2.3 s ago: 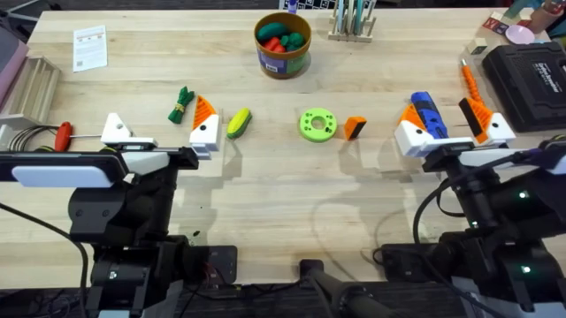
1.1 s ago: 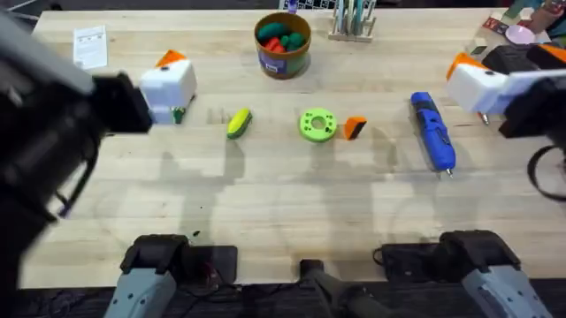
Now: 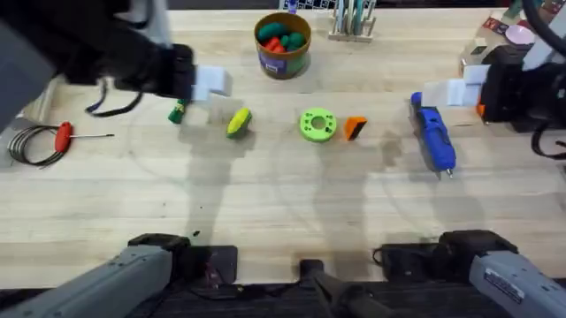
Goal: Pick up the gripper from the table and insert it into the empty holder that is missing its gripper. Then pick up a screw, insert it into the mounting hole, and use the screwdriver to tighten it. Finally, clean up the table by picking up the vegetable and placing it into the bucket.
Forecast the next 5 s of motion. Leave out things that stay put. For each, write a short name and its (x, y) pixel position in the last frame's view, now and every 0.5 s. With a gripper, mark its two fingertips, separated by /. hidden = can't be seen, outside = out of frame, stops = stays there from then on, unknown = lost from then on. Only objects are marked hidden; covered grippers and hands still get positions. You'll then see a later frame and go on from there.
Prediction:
left gripper: (137, 84)/(215, 91) (190, 99)/(255, 123) (195, 101)/(254, 125) (209, 106)/(246, 126) (218, 109)/(239, 125) (209, 84)/(235, 102) (187, 62)/(222, 82) (164, 55)/(221, 75) (138, 52)/(225, 69) (96, 51)/(200, 59) (55, 49)/(175, 49)
right gripper: (429, 104)/(480, 111) (428, 103)/(479, 110) (428, 103)/(479, 110) (428, 103)/(479, 110) (428, 103)/(479, 110) (428, 103)/(479, 110) (428, 103)/(479, 110) (428, 103)/(479, 110) (428, 111)/(480, 117) (428, 129)/(481, 134) (428, 147)/(482, 150)

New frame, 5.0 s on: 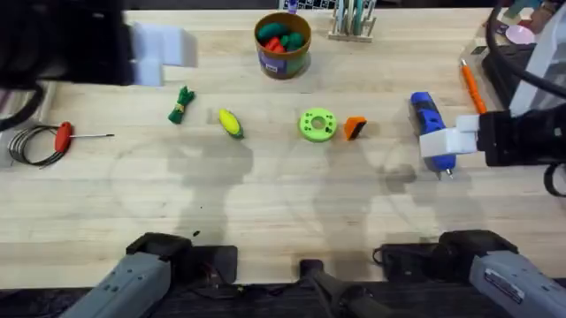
left gripper: (55, 49)/(175, 49) (74, 64)/(183, 53) (94, 79)/(193, 61) (117, 97)/(207, 84) (152, 111)/(231, 110) (195, 112)/(267, 139) (225, 125)/(285, 175) (225, 124)/(286, 178) stops

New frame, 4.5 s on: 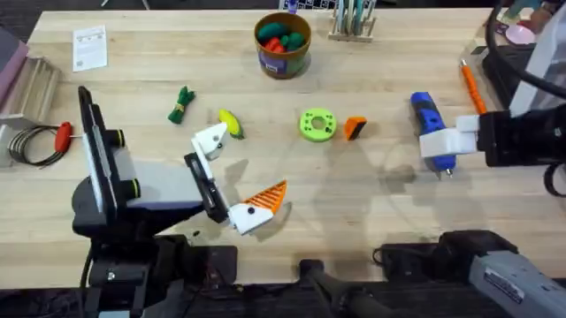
orange gripper finger with black pad: (355, 127) (355, 127) (355, 127) (355, 127) (355, 127) (355, 127) (355, 127) (355, 127) (355, 128) (358, 121) (368, 83)
right gripper: (428, 147)/(482, 150) (428, 145)/(482, 149) (427, 144)/(481, 147) (427, 142)/(481, 146) (396, 129)/(447, 125) (365, 116)/(414, 103) (344, 126)/(392, 114) (337, 130)/(383, 122) (344, 131)/(371, 125) (354, 123)/(368, 121) (365, 83)/(375, 87)

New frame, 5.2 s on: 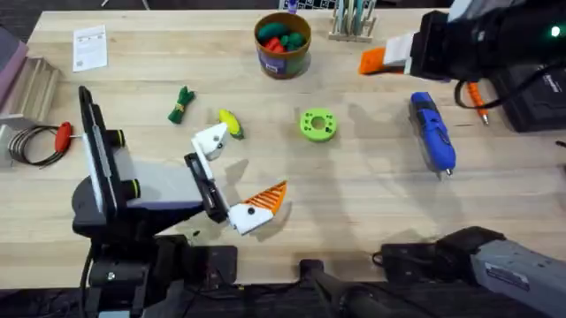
orange gripper finger with black pad: (373, 61) (318, 70) (288, 97) (274, 134) (256, 144) (244, 143) (241, 142) (237, 141) (233, 140) (228, 138) (227, 137)
right gripper: (371, 60)/(379, 68) (322, 71)/(330, 81) (295, 97)/(302, 106) (283, 132)/(290, 140) (266, 140)/(274, 148) (254, 137)/(263, 146) (251, 134)/(260, 145) (246, 134)/(255, 145) (239, 132)/(248, 143) (231, 128)/(242, 141) (227, 126)/(239, 141)

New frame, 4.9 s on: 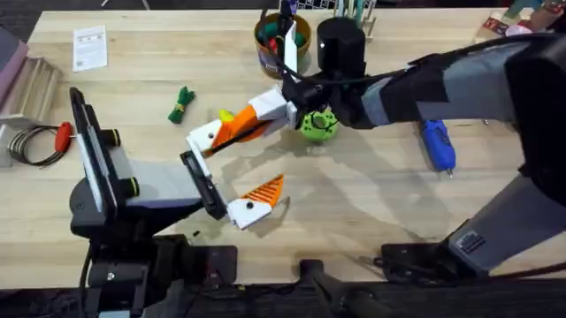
small black screw: (327, 129) (327, 129) (327, 129) (327, 129) (327, 129) (327, 129) (327, 130) (326, 131) (329, 115) (332, 95) (335, 75)
left gripper: (220, 120)/(283, 173) (258, 132)/(286, 178) stops
right gripper: (228, 127)/(239, 140) (220, 122)/(241, 141) (249, 99)/(263, 120) (314, 96)/(355, 96) (312, 110)/(349, 105) (310, 124)/(344, 115) (312, 130)/(336, 122) (319, 132)/(328, 129) (323, 115)/(329, 113) (328, 94)/(333, 91) (332, 72)/(337, 70)

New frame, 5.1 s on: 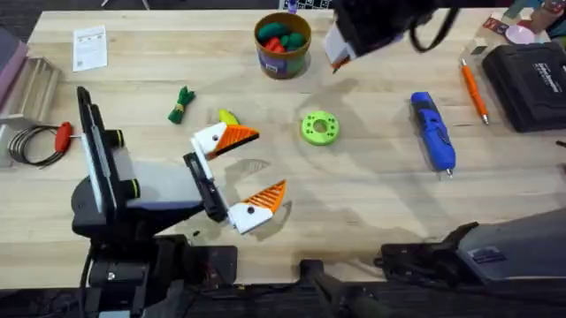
right gripper: (333, 68)/(338, 65) (272, 85)/(277, 83) (224, 124)/(229, 123) (214, 134)/(220, 134) (214, 137)/(219, 137) stops

